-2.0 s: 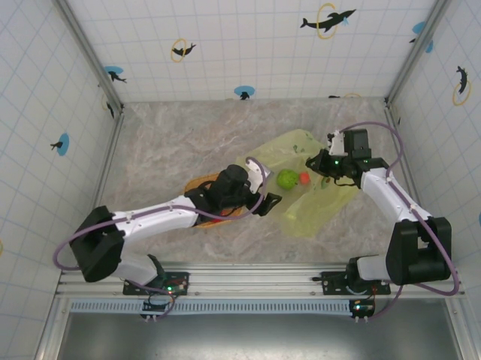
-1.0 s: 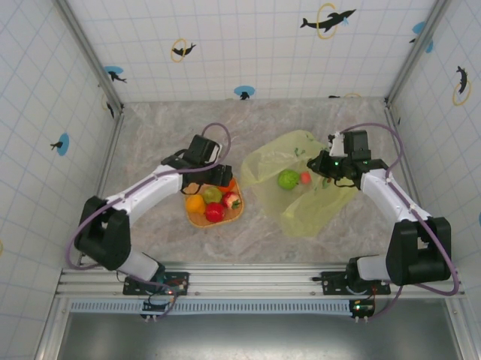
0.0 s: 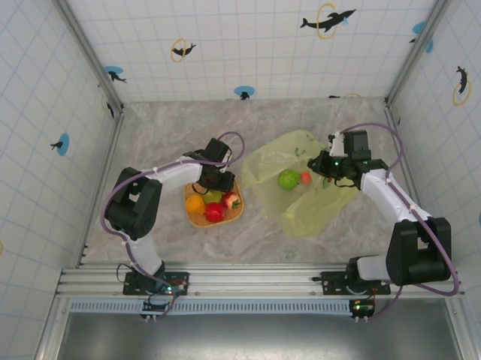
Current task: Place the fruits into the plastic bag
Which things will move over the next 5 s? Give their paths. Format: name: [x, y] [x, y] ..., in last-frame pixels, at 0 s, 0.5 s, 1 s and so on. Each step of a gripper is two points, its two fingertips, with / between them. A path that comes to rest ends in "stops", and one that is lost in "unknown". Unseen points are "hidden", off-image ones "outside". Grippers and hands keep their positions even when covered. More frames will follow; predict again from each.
small orange tangerine: hidden hidden hidden [277, 188] [291, 191] [302, 191] [308, 191] stops
robot's left gripper: [217, 184]/[232, 187] [215, 172]/[228, 175] [233, 163]/[245, 169] [277, 187]/[286, 196] [291, 185]/[301, 195] [303, 187]/[313, 197] [301, 188]/[314, 201] [293, 185]/[306, 198] [281, 180]/[291, 194] [227, 161]/[243, 169] [195, 176]/[217, 179]

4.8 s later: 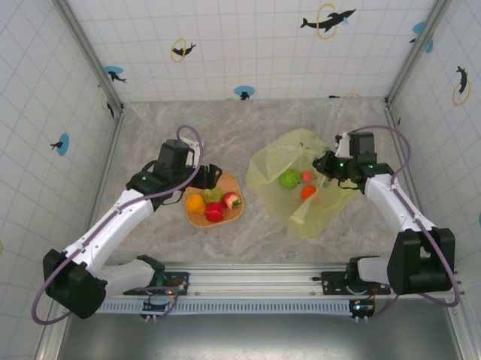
yellow-green pear: [212, 195] [212, 195] [212, 195] [226, 187] [240, 178] [255, 170] [286, 184] hidden hidden hidden [299, 166]
robot's left gripper: [200, 168]/[221, 172] [196, 187]/[217, 191] [198, 190]/[218, 195] [199, 191]/[218, 197] [198, 184]/[214, 189] [247, 165]/[262, 177] [278, 189]/[288, 202] [288, 168]/[300, 180] [290, 155]/[304, 165] [291, 154]/[308, 166] [289, 154]/[308, 168]

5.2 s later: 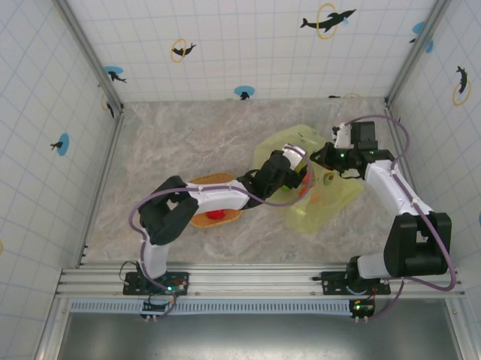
large yellow-orange orange: hidden hidden [195, 203] [195, 203] [195, 203] [197, 203] [200, 202] [200, 202] [199, 201] [193, 197] [189, 182]
robot's left gripper: [288, 154]/[306, 167] [291, 169]/[305, 182] [255, 160]/[270, 170] [202, 177]/[223, 179] [172, 195]/[193, 190] [169, 206]/[191, 199] [175, 202]/[195, 194] [185, 200]/[205, 193] [189, 204]/[208, 197] [186, 199]/[201, 194] [173, 179]/[189, 174]

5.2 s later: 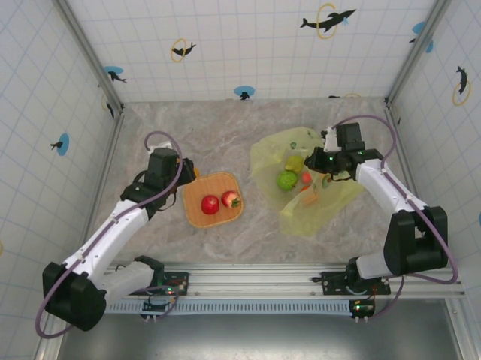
large yellow-orange orange: [189, 173] [234, 173] [274, 174] [287, 170] [299, 163] [305, 169] stops
robot's left gripper: [175, 169]/[191, 163] [234, 153]/[250, 154] [267, 168]/[282, 175] [282, 161]/[296, 167] [292, 155]/[307, 159] [289, 154]/[310, 160] [282, 159]/[301, 167] [256, 176]/[274, 185] [197, 180]/[220, 181] [196, 199]/[219, 200] [199, 203]/[218, 204]
robot's right gripper: [305, 163]/[305, 163] [303, 156]/[303, 156] [303, 157]/[303, 157] [302, 147]/[302, 147] [305, 148]/[305, 148] [307, 148]/[307, 148] [310, 149]/[310, 149] [310, 151]/[310, 151] [307, 150]/[307, 150] [306, 154]/[306, 154] [306, 156]/[306, 156]

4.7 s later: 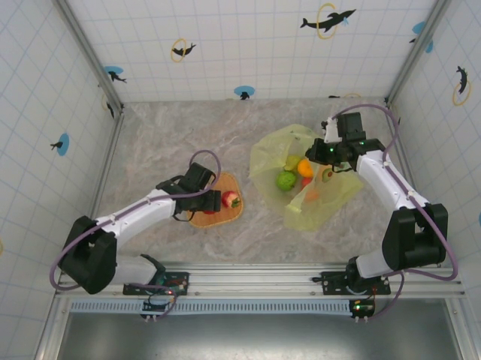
red apple: [210, 205] hidden hidden hidden [287, 182] [307, 184] hidden [327, 186] stops
robot's left gripper: [197, 201]/[219, 202] [201, 202]/[218, 202] [196, 193]/[212, 193] [207, 173]/[222, 173] [281, 180]/[294, 186] [305, 184]/[316, 191] [315, 180]/[329, 189] [307, 180]/[322, 189] [273, 185]/[287, 193] [222, 186]/[243, 191] [220, 192]/[243, 200]

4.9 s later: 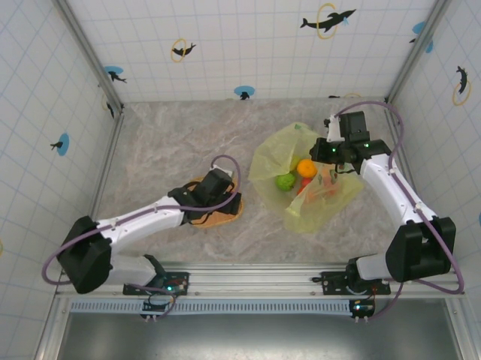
robot's left gripper: [215, 193]/[239, 199] [221, 194]/[243, 203] [216, 193]/[237, 202] [218, 196]/[234, 202] [217, 185]/[232, 189] [264, 179]/[277, 185] [296, 171]/[308, 178] [305, 166]/[318, 172] [301, 163]/[318, 171] [292, 166]/[308, 174] [265, 181]/[282, 191]

